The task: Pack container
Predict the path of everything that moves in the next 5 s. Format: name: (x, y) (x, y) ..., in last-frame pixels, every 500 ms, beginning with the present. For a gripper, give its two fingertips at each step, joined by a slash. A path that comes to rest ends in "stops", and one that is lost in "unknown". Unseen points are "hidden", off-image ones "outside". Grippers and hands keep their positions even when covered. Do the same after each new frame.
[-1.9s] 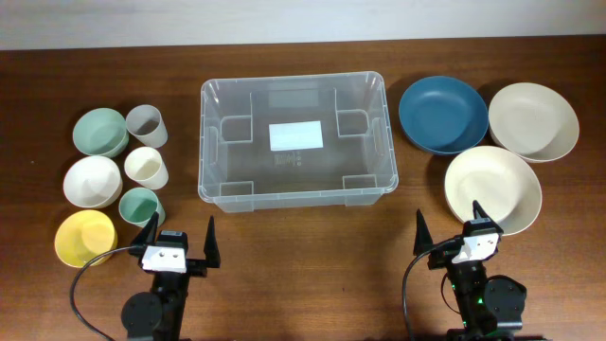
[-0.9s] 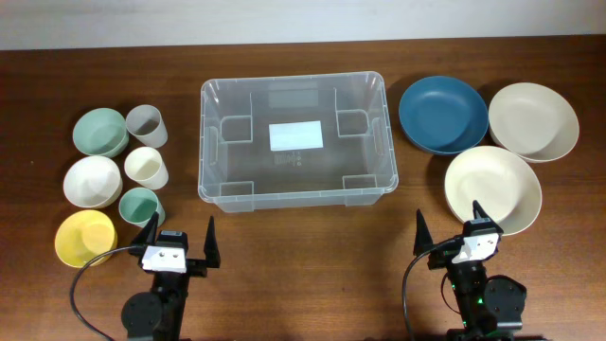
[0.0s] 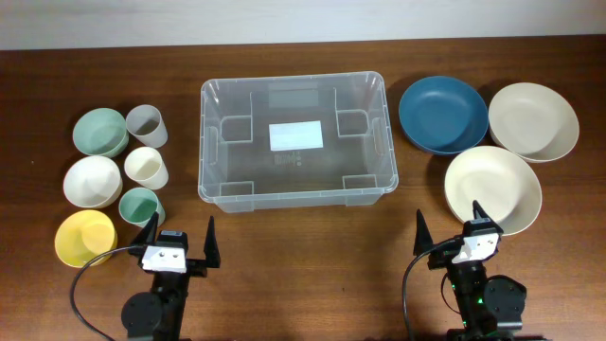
large cream bowl: (492, 190) (492, 190) (492, 190) (492, 190) (492, 190) (492, 190) (492, 190) (491, 189) (489, 185) (492, 197) (495, 210)
robot's right gripper: (420, 211)/(469, 203) (413, 212)/(461, 201) (440, 203)/(496, 195) (454, 183)/(503, 204) (520, 201)/(546, 248) (507, 199)/(529, 240) (498, 211)/(515, 241) (498, 221)/(509, 240) (502, 227)/(503, 227) (503, 239)/(503, 239) (550, 214)/(550, 214)

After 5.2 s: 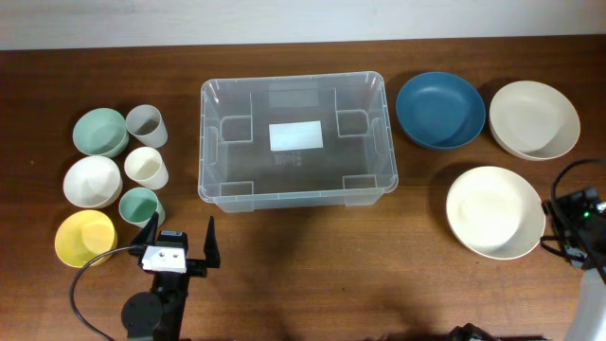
large cream bowl: (495, 212) (495, 209) (492, 199) (492, 194) (495, 197) (500, 157) (504, 107) (364, 89) (282, 107) (265, 123) (267, 131)
robot's right gripper: (552, 203)/(565, 230) (503, 233)/(517, 261) (500, 243)/(504, 250) (501, 237)/(502, 237) (501, 243)/(501, 243) (499, 226)/(499, 226) (512, 140)/(512, 140) (368, 105)/(368, 105) (321, 125)/(321, 125) (308, 135)/(308, 135) (308, 145)/(308, 145)

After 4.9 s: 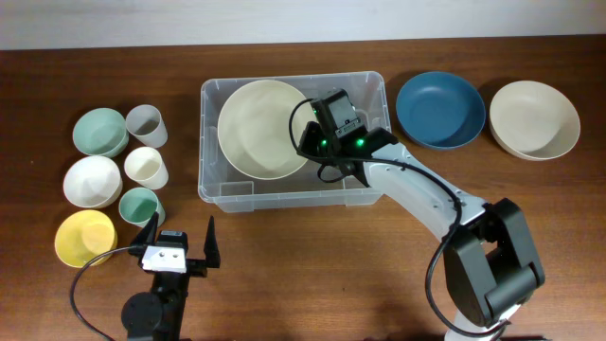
large cream bowl: (267, 130) (266, 136) (265, 141) (264, 144) stops
robot's right gripper: (308, 144)/(308, 144) (307, 153)/(307, 153) (301, 156)/(305, 158) (297, 158)/(304, 162) (290, 162)/(304, 169) (320, 130)/(342, 140) (478, 76)/(512, 111) (557, 110)/(577, 151) (544, 124)/(562, 162) (541, 141)/(558, 173) (544, 147)/(557, 172)

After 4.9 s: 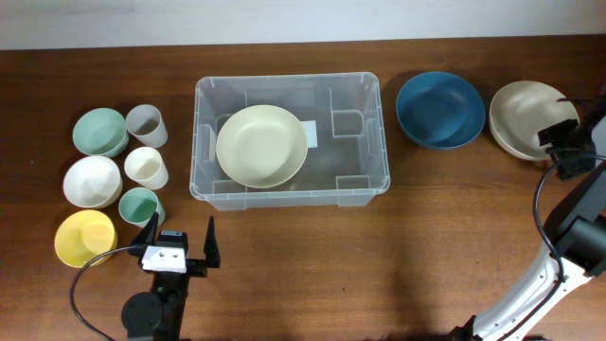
large beige bowl: (534, 120) (534, 120) (540, 126) (565, 131) (576, 101) (458, 78) (323, 99) (277, 122) (264, 130) (261, 131) (261, 135)
robot's right gripper: (544, 146)/(557, 172) (542, 153)/(553, 173) (554, 165)/(554, 165) (574, 178)/(574, 178) (585, 145)/(585, 145) (494, 90)/(494, 90) (351, 119)/(351, 119) (317, 133)/(317, 133) (303, 135)/(303, 135) (303, 137)/(304, 137) (294, 140)/(299, 141)

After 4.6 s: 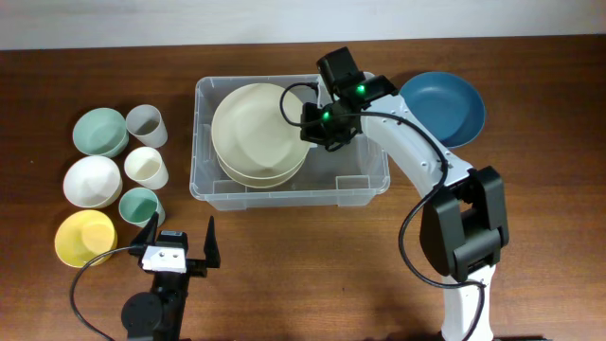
large beige bowl: (261, 131) (261, 136) (260, 142) stops
robot's right gripper: (302, 137)/(303, 137) (293, 140)/(300, 141) (284, 138)/(310, 142) (285, 135)/(312, 138) (269, 155)/(269, 155) (252, 170)/(252, 170) (254, 176)/(254, 176) (249, 188)/(249, 188) (249, 185)/(250, 185) (301, 78)/(347, 81) (460, 71)/(498, 99)

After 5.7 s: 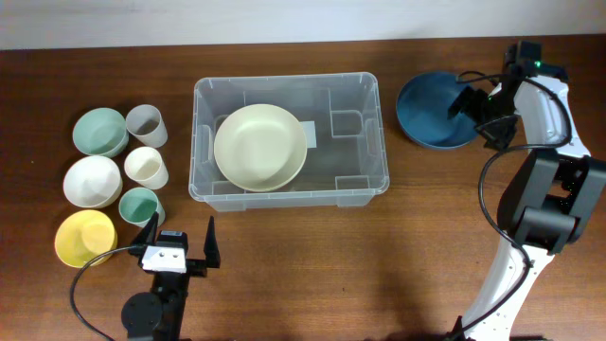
large blue bowl: (440, 110) (439, 109) (438, 109) (432, 111) (441, 93) (455, 70) (391, 83) (275, 119) (264, 130) (262, 136) (261, 142)
robot's right gripper: (450, 117)/(482, 143) (450, 127)/(472, 144) (458, 132)/(466, 139) (457, 138)/(457, 138) (467, 132)/(467, 132) (488, 115)/(488, 115) (389, 94)/(389, 94) (314, 126)/(314, 126) (303, 136)/(303, 136) (300, 140)/(302, 140) (289, 141)/(299, 143)

